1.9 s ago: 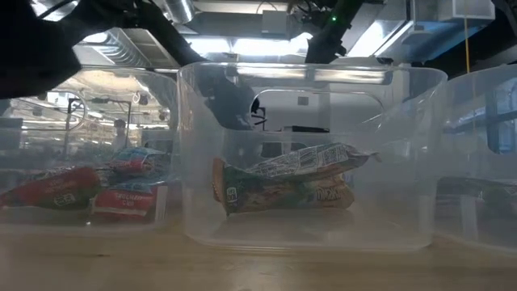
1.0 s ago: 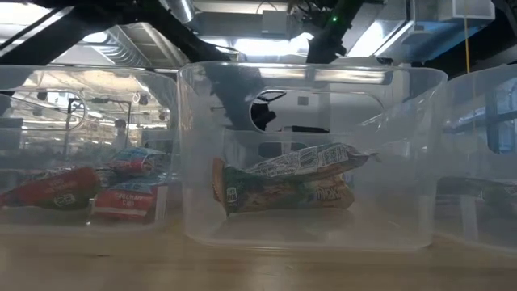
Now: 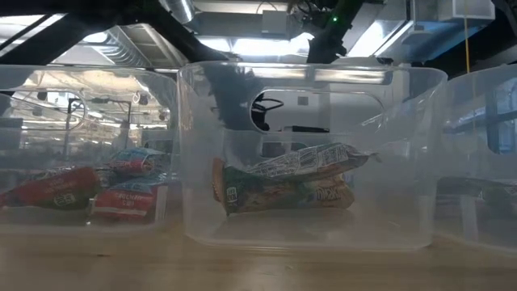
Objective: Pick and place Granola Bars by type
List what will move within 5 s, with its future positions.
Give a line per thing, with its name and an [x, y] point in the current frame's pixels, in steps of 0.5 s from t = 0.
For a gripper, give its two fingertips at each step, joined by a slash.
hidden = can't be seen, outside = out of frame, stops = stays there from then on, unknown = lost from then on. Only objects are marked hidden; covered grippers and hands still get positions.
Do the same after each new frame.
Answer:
green and orange granola bar: hidden hidden hidden hidden hidden [260, 104] [281, 82] [307, 58] [316, 107] [333, 144] [365, 183]
green granola bar with white label: [305, 165] [305, 165] [305, 165] [305, 165] [305, 165] [305, 165] [305, 165] [305, 165] [305, 166] [302, 172] [299, 178]
robot's left gripper: [249, 162]/[257, 162] [244, 175]/[252, 177] [239, 176]/[245, 179] [241, 178]/[242, 178] [249, 165]/[249, 165] [260, 117]/[260, 117] [284, 75]/[284, 75] [303, 49]/[304, 49] [318, 111]/[318, 111] [311, 124]/[321, 121] [235, 36]/[250, 32]
robot's right gripper: [307, 70]/[315, 73] [307, 69]/[315, 73] [306, 69]/[314, 73] [307, 69]/[314, 73] [307, 70]/[314, 72] [317, 75]/[323, 77] [323, 78]/[330, 79] [323, 78]/[332, 81] [322, 77]/[329, 81] [323, 78]/[331, 82] [320, 61]/[325, 72]

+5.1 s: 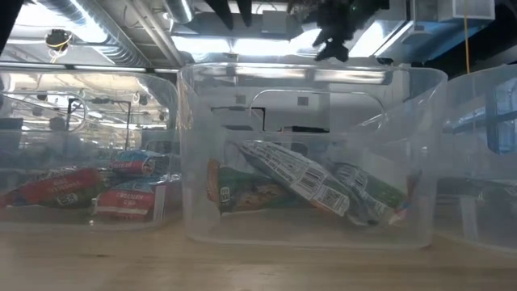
robot's left gripper: [232, 30]/[245, 27] [270, 54]/[276, 52] [249, 27]/[252, 22] [183, 21]/[184, 15] [147, 52]/[146, 44] [141, 46]/[139, 38] [144, 53]/[142, 45] [143, 66]/[142, 58] [146, 87]/[146, 80] stops
robot's right gripper: [315, 47]/[317, 61] [280, 33]/[283, 44] [283, 30]/[289, 40] outside/[310, 14] [369, 10]/[363, 28] [403, 17]/[393, 37] [415, 18]/[403, 38] [409, 33]/[400, 51] [403, 48]/[395, 64] [399, 80]/[393, 91] [399, 80]/[393, 90]

